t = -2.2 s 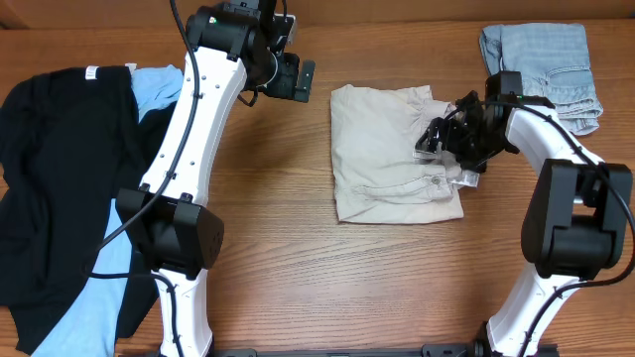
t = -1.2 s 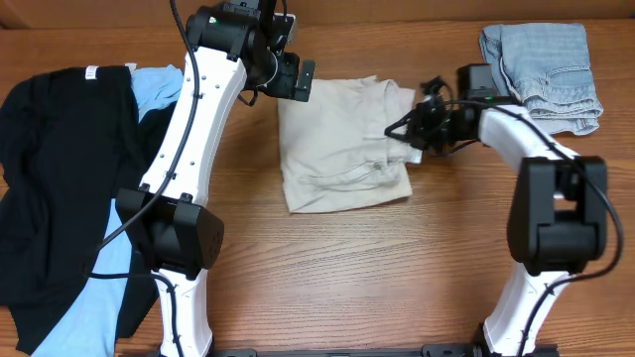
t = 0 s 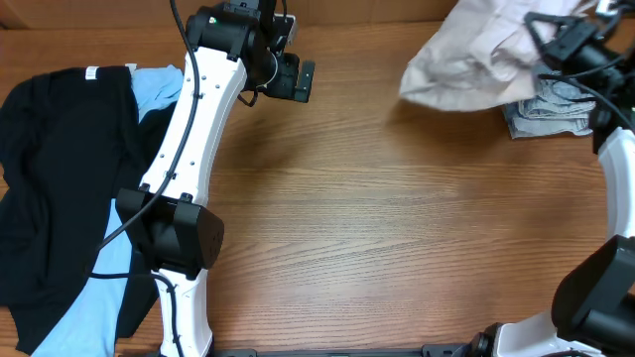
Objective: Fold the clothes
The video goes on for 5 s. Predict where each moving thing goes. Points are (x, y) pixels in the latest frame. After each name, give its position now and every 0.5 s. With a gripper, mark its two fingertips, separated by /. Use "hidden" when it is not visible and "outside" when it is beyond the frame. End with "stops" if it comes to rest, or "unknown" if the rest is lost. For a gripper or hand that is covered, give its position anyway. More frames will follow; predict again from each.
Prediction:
folded beige shorts: (488, 50) (514, 50) (540, 50) (545, 64) (545, 70) stops
robot's left gripper: (261, 85)/(308, 90) (259, 85)/(307, 90) (259, 83)/(307, 88) (260, 79)/(307, 85) (260, 76)/(308, 82) (261, 69)/(309, 76) stops
robot's right gripper: (536, 18)/(536, 18) outside (579, 38)/(579, 39) (567, 89)/(568, 111) (593, 78)/(618, 106) (575, 19)/(632, 29) (545, 85)/(590, 96) (561, 69)/(609, 84) (590, 18)/outside (565, 61)/outside (479, 100)/(545, 85)

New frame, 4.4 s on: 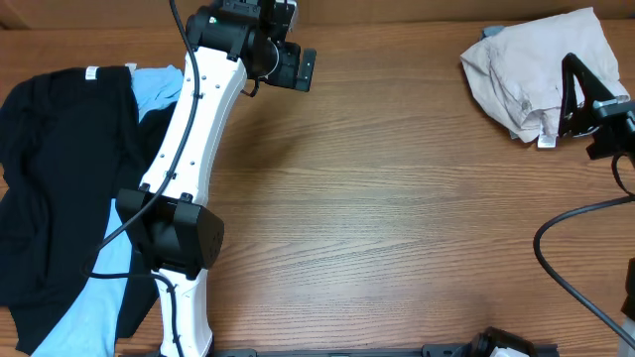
robot's left gripper: (261, 68)/(309, 75) (261, 68)/(309, 75) (261, 69)/(309, 75) (261, 69)/(309, 76) (261, 69)/(309, 76) (261, 69)/(309, 76) (241, 50)/(298, 63) (176, 121)/(230, 126) (170, 183)/(225, 191) (166, 199)/(222, 206) (177, 208)/(229, 213)
robot's right gripper: (567, 60)/outside (502, 84)/(570, 68) (446, 182)/(500, 171) (444, 206)/(495, 198) stops

